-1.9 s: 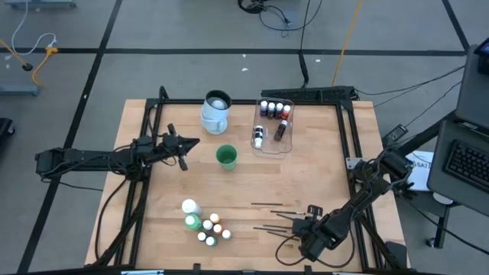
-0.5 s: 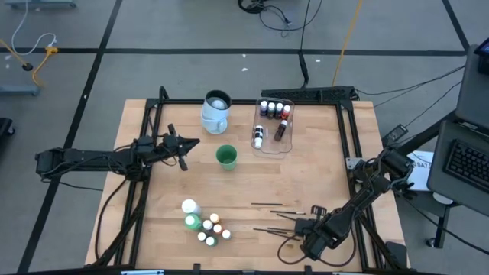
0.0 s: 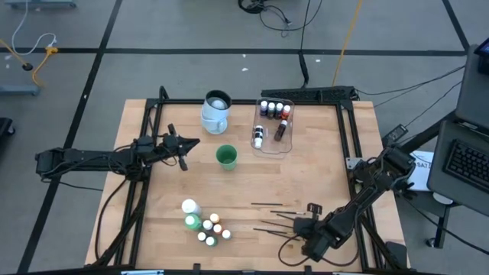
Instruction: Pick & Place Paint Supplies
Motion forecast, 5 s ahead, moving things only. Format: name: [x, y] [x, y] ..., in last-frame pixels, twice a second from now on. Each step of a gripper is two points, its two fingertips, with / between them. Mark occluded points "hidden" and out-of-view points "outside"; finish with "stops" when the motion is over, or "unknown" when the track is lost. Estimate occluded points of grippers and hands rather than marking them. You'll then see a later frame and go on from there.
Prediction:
thin black paintbrush: [280, 226] [262, 206] [259, 190] [255, 186] [254, 187] [254, 187] [254, 182] [254, 181] [254, 182] [245, 164] [238, 158]
robot's left gripper: [200, 139]/[200, 141] [200, 139]/[200, 140] [199, 151]/[199, 152] [211, 151]/[212, 153] [236, 176]/[234, 188] [240, 182]/[235, 200] [246, 178]/[241, 196] [246, 178]/[244, 188] [245, 184]/[245, 185] [239, 164]/[239, 164] [223, 140]/[223, 140]
robot's right gripper: [302, 230]/[302, 230] [277, 204]/[277, 204] [258, 189]/[258, 189] [257, 183]/[257, 183] [257, 188]/[257, 188] [256, 184]/[256, 184] [255, 180]/[255, 180] [256, 180]/[256, 180] [256, 180]/[256, 180] [257, 180]/[257, 174] [257, 179]/[257, 171]

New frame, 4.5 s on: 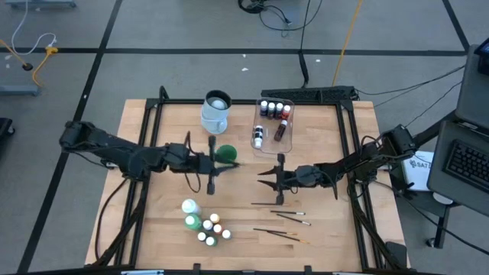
thin black paintbrush: [245, 164] [238, 158] [232, 152] [225, 145] [226, 149] [230, 153] [232, 153] [233, 152] stops
robot's left gripper: [239, 164]/[239, 164] [223, 140]/[223, 140] [224, 139]/[224, 139] [223, 139]/[223, 139] [226, 143]/[226, 143] [236, 147]/[236, 147] [236, 146]/[236, 147] [237, 150]/[238, 157] [232, 148]/[234, 160] [196, 154]/[196, 154] [199, 155]/[199, 155]
robot's right gripper: [257, 180]/[257, 174] [257, 179]/[257, 171] [257, 179]/[258, 172] [257, 179]/[258, 172] [257, 179]/[258, 172] [256, 178]/[257, 171] [256, 178]/[257, 171] [257, 180]/[258, 173] [258, 182]/[258, 174] [258, 182]/[259, 175] [265, 193]/[265, 193]

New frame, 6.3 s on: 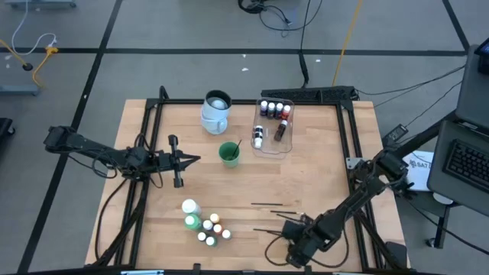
black paintbrush with orange tip: [288, 238] [289, 237] [290, 237] [290, 237] [290, 237] [290, 237] [290, 237] [290, 237] [289, 236] [289, 230] [280, 229]
black paintbrush with gold ferrule: [271, 204] [271, 204] [271, 204] [271, 204] [271, 204] [271, 204] [271, 204] [271, 204] [272, 202] [274, 192] [275, 185]
black paintbrush with gold ferrule: [275, 231] [275, 231] [275, 231] [275, 231] [275, 231] [275, 231] [275, 231] [275, 231] [274, 226] [270, 200] [270, 191]
robot's right gripper: [290, 252]/[294, 243] [305, 249]/[309, 241] [310, 253]/[313, 245] [318, 238]/[321, 230] [313, 239]/[315, 231] [311, 237]/[313, 229] [309, 238]/[310, 230] [305, 238]/[306, 230] [301, 237]/[303, 230] [304, 236]/[304, 236] [304, 237]/[304, 237]

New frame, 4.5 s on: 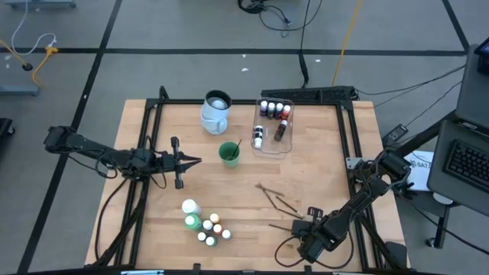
black paintbrush with orange tip: [289, 230] [280, 229] [269, 226] [257, 214] [256, 196] [255, 185] [255, 184] [255, 183] [256, 183] [241, 165] [219, 137]
black paintbrush with gold ferrule: [274, 192] [275, 185] [276, 180] stops
black paintbrush with gold ferrule: [270, 200] [270, 191] [270, 185] stops
robot's left gripper: [202, 159]/[202, 161] [202, 159]/[202, 161] [199, 159]/[200, 160] [204, 176]/[204, 177] [235, 176]/[235, 178] [242, 180]/[239, 193] [247, 187]/[242, 201] [248, 185]/[245, 194] [247, 187]/[247, 188] [241, 172]/[241, 172] [219, 131]/[219, 131]
robot's right gripper: [304, 236]/[304, 236] [304, 237]/[304, 237] [279, 223]/[279, 223] [261, 214]/[261, 214] [256, 187]/[256, 187] [253, 184]/[253, 184] [253, 183]/[253, 183] [253, 183]/[253, 183] [253, 183]/[253, 183] [254, 184]/[254, 184] [255, 189]/[255, 189]

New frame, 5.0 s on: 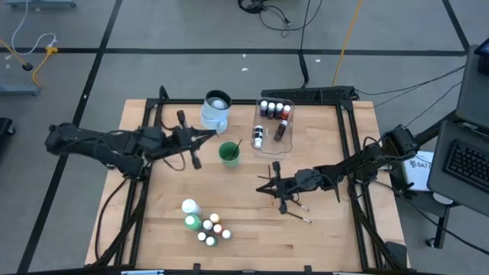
black paintbrush with orange tip: [219, 137] [231, 140] [234, 146] [235, 151] stops
robot's left gripper: [217, 131]/[217, 131] [237, 132]/[237, 132] [238, 138]/[238, 138] [240, 143]/[240, 143] [236, 138]/[238, 144] [186, 135]/[186, 136] [192, 148]/[192, 148] stops
robot's right gripper: [255, 189]/[255, 189] [256, 190]/[256, 190] [256, 190]/[256, 190] [256, 190]/[256, 190] [256, 190]/[256, 190] [259, 189]/[259, 189] [256, 180]/[256, 180] [284, 187]/[284, 187] [295, 221]/[298, 215] [305, 228]/[307, 222] [309, 226]/[310, 220]

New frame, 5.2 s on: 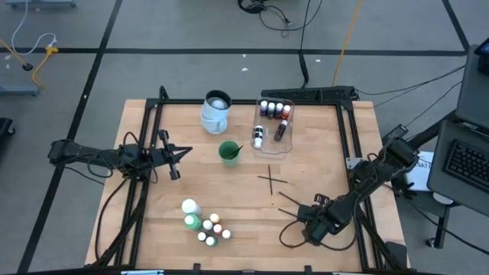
black paintbrush with silver ferrule: [295, 215] [295, 215] [295, 217] [284, 214] [261, 201] [238, 184] [221, 176] [208, 172] [206, 173] [206, 176] [206, 177]
robot's left gripper: [192, 148]/[193, 149] [193, 148]/[193, 149] [193, 148]/[193, 149] [192, 148]/[193, 149] [191, 151]/[192, 152] [190, 160]/[190, 160] [188, 159]/[188, 167] [188, 161]/[185, 177] [190, 160]/[187, 175] [194, 149]/[194, 164] [204, 161]/[202, 177]
robot's right gripper: [309, 225]/[311, 219] [310, 226]/[311, 220] [312, 224]/[312, 224] [305, 224]/[305, 224] [266, 205]/[266, 205] [241, 177]/[241, 177] [223, 175]/[223, 175] [213, 173]/[213, 173] [214, 168]/[214, 168] [214, 175]/[214, 175] [215, 174]/[215, 174]

